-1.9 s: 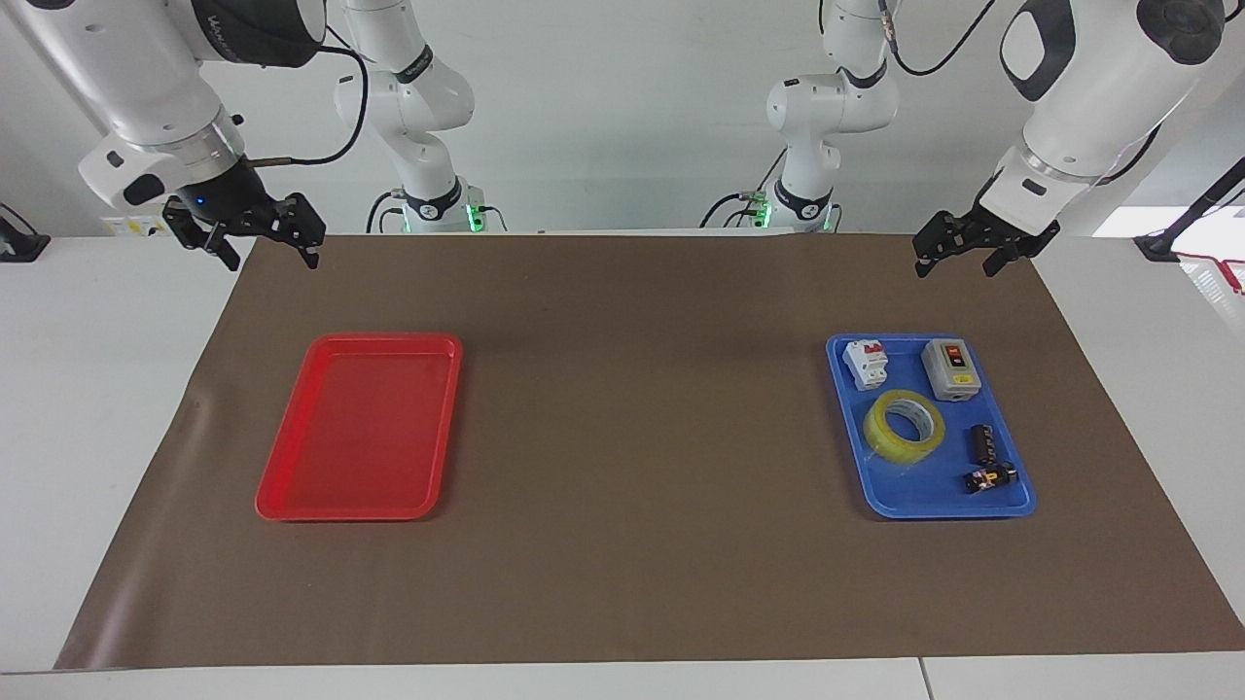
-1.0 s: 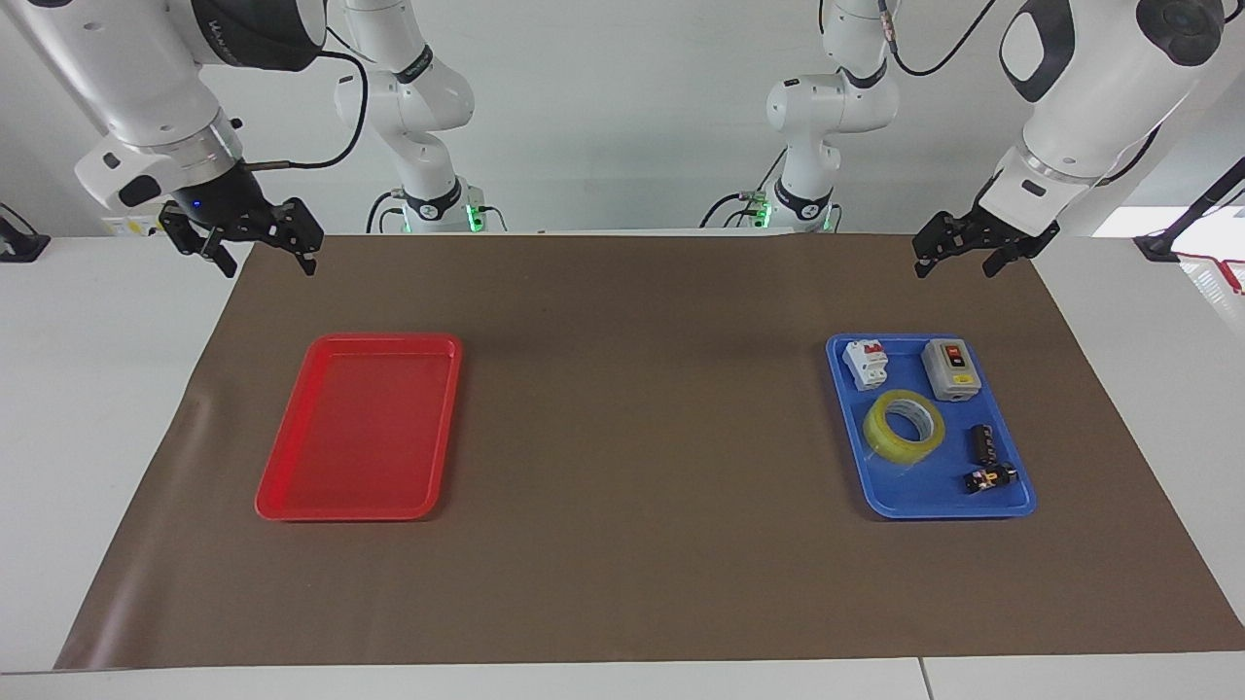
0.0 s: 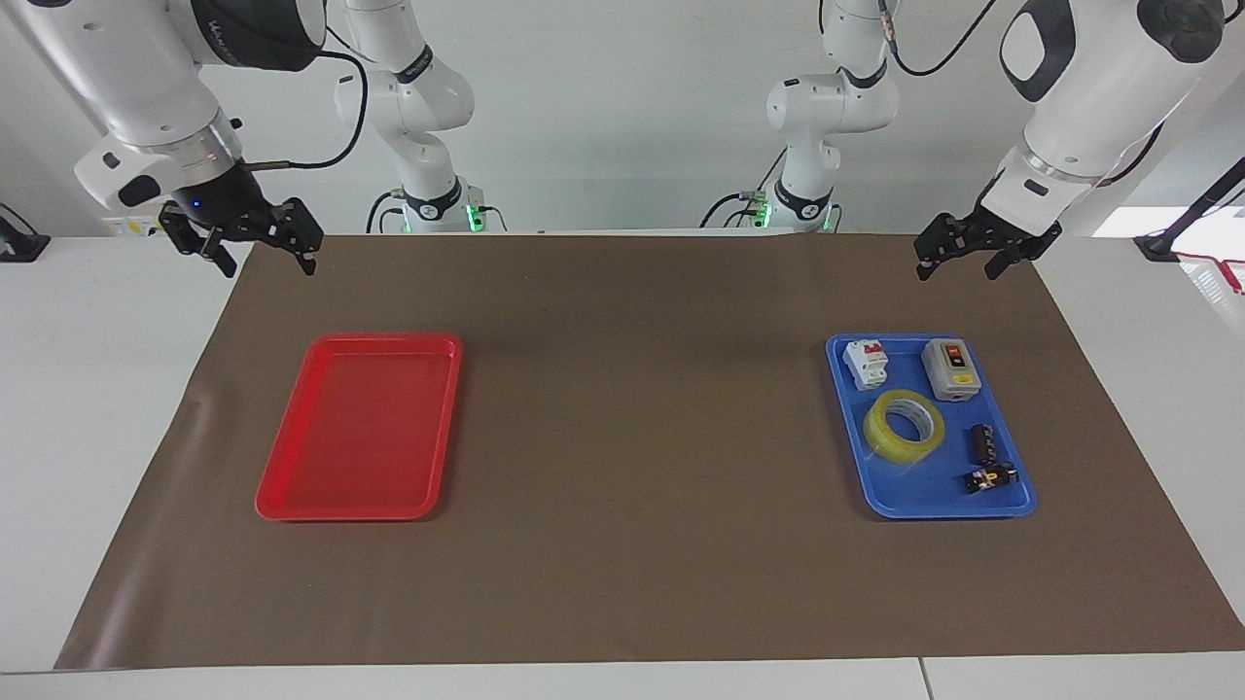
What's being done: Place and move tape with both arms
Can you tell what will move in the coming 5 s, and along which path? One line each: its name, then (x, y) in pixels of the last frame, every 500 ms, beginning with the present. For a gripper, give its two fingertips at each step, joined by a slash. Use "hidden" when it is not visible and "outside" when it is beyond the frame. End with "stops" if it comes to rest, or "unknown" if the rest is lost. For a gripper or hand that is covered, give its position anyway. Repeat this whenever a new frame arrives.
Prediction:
yellow tape roll: (905, 426) (905, 426) (905, 426) (905, 426) (905, 426) (893, 410) (696, 410) (632, 417) stops
robot's left gripper: (928, 272)/(992, 271) (961, 310)/(1022, 304) (950, 406)/(1001, 397) (927, 420)/(969, 412) (923, 417)/(942, 414) (915, 406)/(926, 403) (715, 401)/(726, 396) (649, 411)/(660, 407) (646, 418)/(685, 401) (830, 370)/(882, 349) (932, 287)/(989, 276)
robot's right gripper: (233, 270)/(306, 268) (232, 270)/(306, 268) (232, 270)/(306, 268) (232, 270)/(306, 268) (232, 270)/(306, 268) (232, 270)/(306, 268) (232, 270)/(306, 268) (232, 270)/(306, 268) (234, 271)/(307, 269) (301, 289)/(372, 282) (478, 357)/(540, 356)

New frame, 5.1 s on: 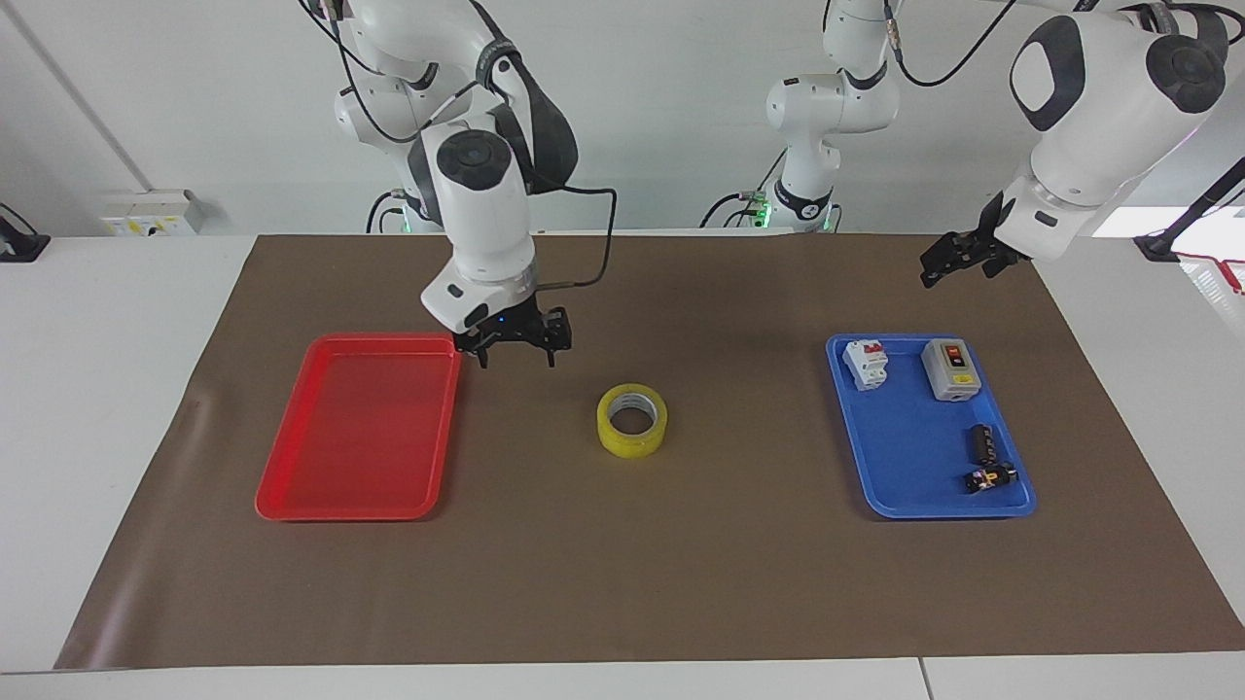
yellow tape roll: (630, 420) (630, 420) (630, 420) (630, 420) (625, 419) (516, 403) (366, 401) (369, 410) stops
robot's right gripper: (491, 367)/(552, 366) (565, 435)/(622, 432) (576, 435)/(629, 423) (575, 439)/(621, 425) (593, 436)/(608, 432) (512, 424)/(526, 421) (333, 420)/(347, 416) (338, 430)/(351, 426) (338, 433)/(351, 430) (290, 416)/(349, 407) (241, 319)/(312, 319)

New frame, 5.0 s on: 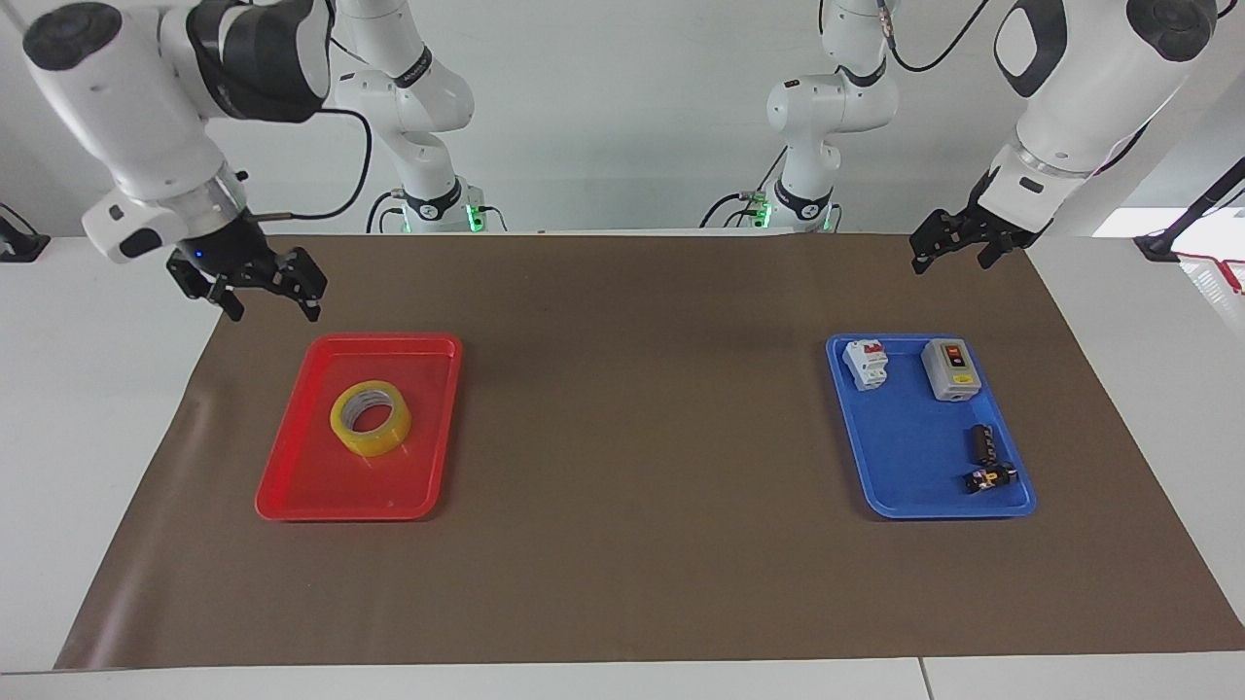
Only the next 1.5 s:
robot's right gripper: (240, 317)/(311, 317) (222, 227)/(296, 229) (220, 255)/(294, 259) (232, 252)/(308, 254)

